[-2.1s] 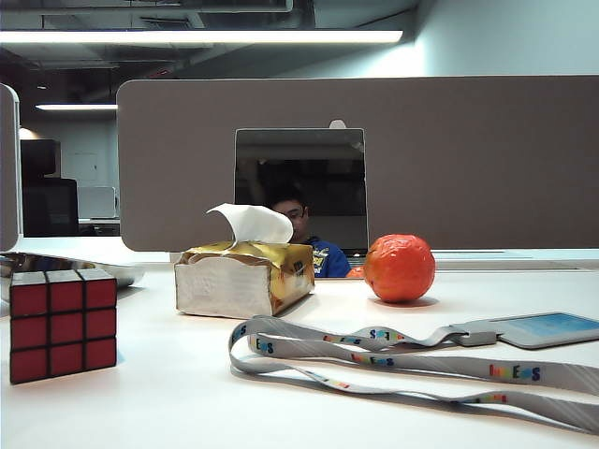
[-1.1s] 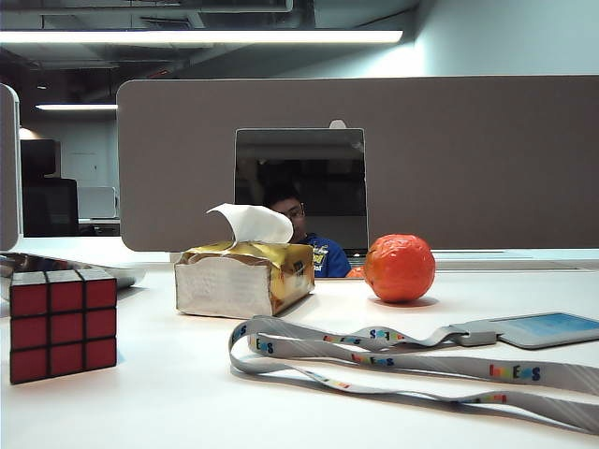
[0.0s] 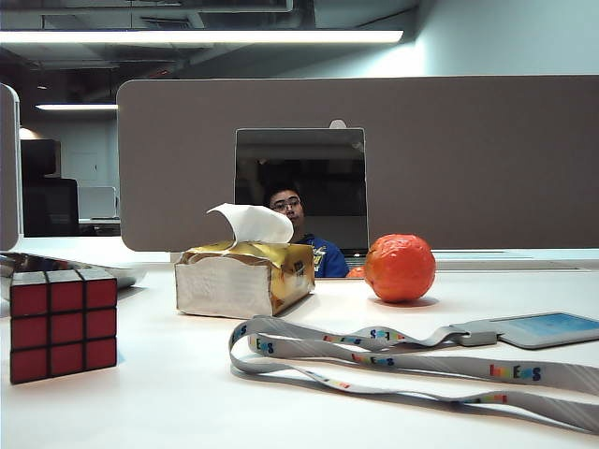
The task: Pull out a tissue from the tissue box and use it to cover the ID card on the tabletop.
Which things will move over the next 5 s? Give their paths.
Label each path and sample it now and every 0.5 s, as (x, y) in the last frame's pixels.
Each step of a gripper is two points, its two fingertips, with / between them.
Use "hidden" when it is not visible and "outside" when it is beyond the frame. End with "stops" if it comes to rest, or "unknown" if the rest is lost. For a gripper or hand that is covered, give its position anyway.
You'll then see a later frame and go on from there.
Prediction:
white tissue: (255, 225) (255, 225) (255, 225) (255, 225) (255, 225) (255, 225) (257, 228) (257, 223) (242, 176) (264, 127) (345, 126)
black robot gripper: outside outside outside outside outside (221, 173)/(265, 175) (220, 225)/(258, 221) (227, 211)/(232, 209) (233, 117)/(238, 115) (271, 37)/(275, 35) (376, 55)/(379, 52)

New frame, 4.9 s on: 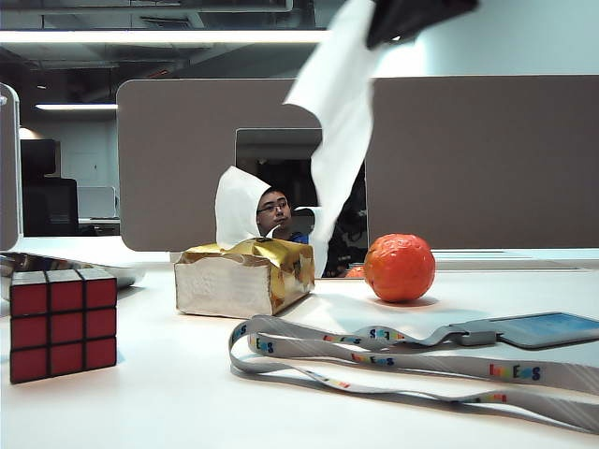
white tissue: (337, 119) (415, 190) (483, 257) (511, 270) (528, 273) (548, 279) (553, 297) (535, 328) stops
black robot gripper: (368, 48)/(372, 45) (441, 115)/(445, 113) (501, 185)/(505, 182) (543, 212)/(547, 208) (567, 217)/(570, 213) (594, 224)/(596, 219) (597, 222)/(596, 218) (597, 221)/(587, 214) outside outside outside

